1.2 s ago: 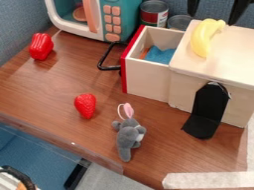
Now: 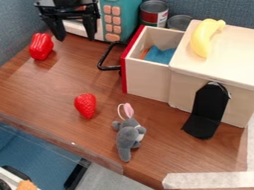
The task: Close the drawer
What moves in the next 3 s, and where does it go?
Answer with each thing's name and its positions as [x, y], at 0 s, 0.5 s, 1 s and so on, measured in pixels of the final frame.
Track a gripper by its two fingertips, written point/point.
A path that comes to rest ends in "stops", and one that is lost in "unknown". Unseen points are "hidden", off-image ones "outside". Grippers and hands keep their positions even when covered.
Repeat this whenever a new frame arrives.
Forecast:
wooden drawer with red front: [152, 63] [152, 63] [152, 63] [154, 64] [168, 67] [193, 71] [200, 73]
black robot gripper: [61, 41]/[91, 40] [72, 48]/[98, 48] [87, 67]/[112, 66] [102, 69]/[114, 66] [116, 71]/[121, 69] [141, 76]/[146, 75] [142, 79]/[159, 75]

